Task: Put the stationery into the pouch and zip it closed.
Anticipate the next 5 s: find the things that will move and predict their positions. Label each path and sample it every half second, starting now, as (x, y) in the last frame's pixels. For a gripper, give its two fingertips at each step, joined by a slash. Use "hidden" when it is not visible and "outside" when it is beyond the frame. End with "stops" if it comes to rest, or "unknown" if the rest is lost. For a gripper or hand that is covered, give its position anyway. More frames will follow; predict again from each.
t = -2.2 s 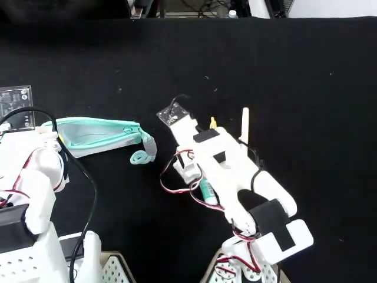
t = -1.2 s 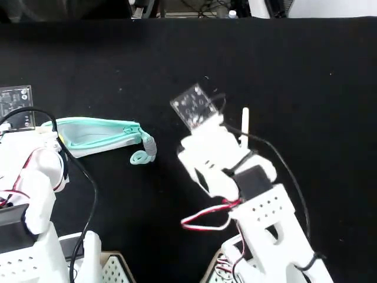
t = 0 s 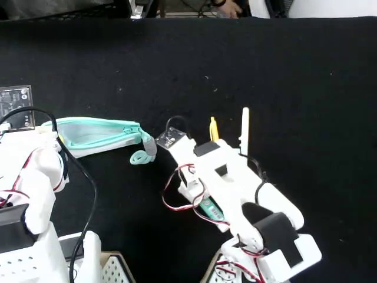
green and white glue stick: (211, 210) (213, 208) (213, 208) (212, 210) (194, 166) (151, 137) (110, 134) (111, 139) (113, 142) (106, 139) (106, 139)
left gripper: (49, 134)/(55, 133) (49, 134)/(55, 133) (49, 134)/(55, 133) (49, 134)/(55, 133) (51, 134)/(57, 132) (54, 133)/(60, 132) (56, 134)/(62, 132) stops
right gripper: (195, 200)/(210, 189) (197, 198)/(210, 189) (197, 199)/(211, 190) (196, 200)/(209, 190) (174, 158)/(188, 144) (128, 133)/(141, 114) (86, 136)/(97, 115) (88, 142)/(98, 122) (106, 140)/(118, 120) (168, 108)/(189, 91) (212, 120)/(236, 112)

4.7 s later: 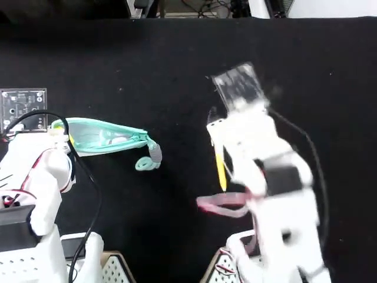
yellow pen: (219, 154) (219, 154) (219, 154) (220, 156) (219, 172) (218, 205) (221, 215) (226, 211) (208, 182) (184, 148) (136, 123)
right gripper: (212, 110)/(239, 101) (212, 126)/(234, 119) (214, 124)/(229, 121) (215, 125)/(224, 124) (211, 137)/(220, 135) (204, 177)/(213, 174) (209, 192)/(217, 188) (208, 194)/(217, 188) (191, 172)/(201, 163) (170, 144)/(182, 132) (123, 121)/(134, 106)

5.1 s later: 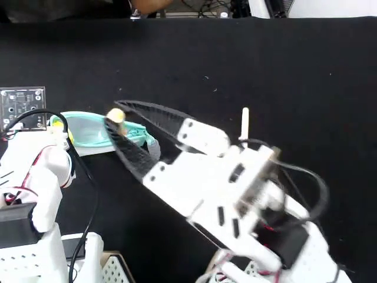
yellow pen: (119, 121) (117, 118) (121, 126) (104, 135) (98, 138) stops
pale pinkish-white pen: (244, 143) (244, 143) (244, 143) (244, 143) (244, 143) (244, 143) (244, 143) (247, 139) (253, 125) (229, 177) (223, 209)
right gripper: (105, 118)/(115, 102) (100, 110)/(109, 96) (108, 122)/(125, 100) (129, 118)/(153, 90) (197, 122)/(225, 108) (245, 124)/(273, 122) (241, 119)/(261, 120) (243, 114)/(256, 115) (247, 98)/(257, 99) (210, 146)/(220, 143) (199, 185)/(208, 179)

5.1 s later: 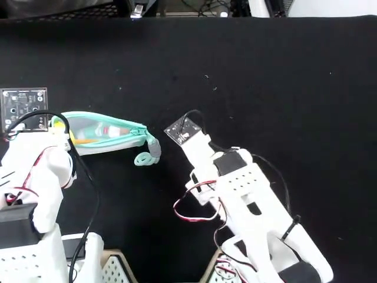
pale pinkish-white pen: (223, 214) (221, 214) (219, 214) (214, 188) (207, 145) (167, 118) (128, 108) (118, 107) (114, 118) (117, 124) (120, 129)
right gripper: (199, 192)/(208, 185) (198, 192)/(207, 186) (197, 193)/(205, 187) (194, 170)/(204, 162) (191, 130)/(203, 121) (151, 110)/(163, 97) (109, 97)/(120, 83) (99, 94)/(111, 81) (100, 109)/(111, 97) (122, 109)/(137, 95) (144, 110)/(163, 92)

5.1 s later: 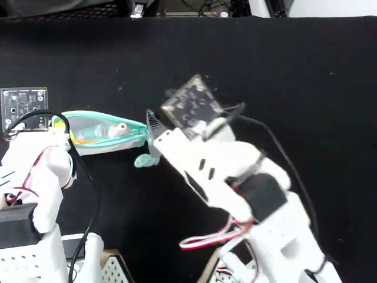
pale pinkish-white pen: (120, 130) hidden hidden hidden hidden hidden (104, 139) (101, 139) stops
white eraser with barcode: hidden hidden (236, 165) (236, 165) (236, 165) (236, 165) (236, 165) (236, 165) (234, 165) (224, 162) (182, 145)
right gripper: (148, 110)/(168, 92) (131, 120)/(151, 101) (114, 131)/(134, 111) (118, 123)/(136, 99) (117, 124)/(135, 100) (112, 126)/(130, 111) (167, 118)/(187, 106) (229, 127)/(253, 122) (225, 152)/(243, 150) (216, 151)/(228, 148) (171, 138)/(183, 129)

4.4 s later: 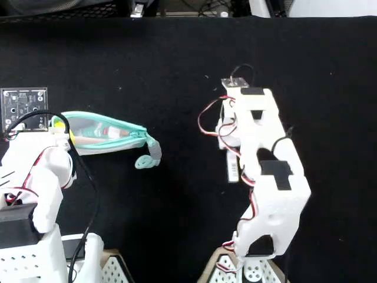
white eraser with barcode: (232, 165) (190, 148) (149, 132) (123, 121) (111, 119) (114, 124) (116, 128) stops
right gripper: (225, 153)/(237, 152) (180, 140)/(192, 133) (136, 128)/(146, 114) (109, 119)/(120, 105) (106, 110)/(120, 94) (128, 99)/(153, 78) (142, 106)/(168, 84) (144, 137)/(156, 125) (144, 148)/(151, 141) (149, 150)/(162, 134) (149, 151)/(166, 131)

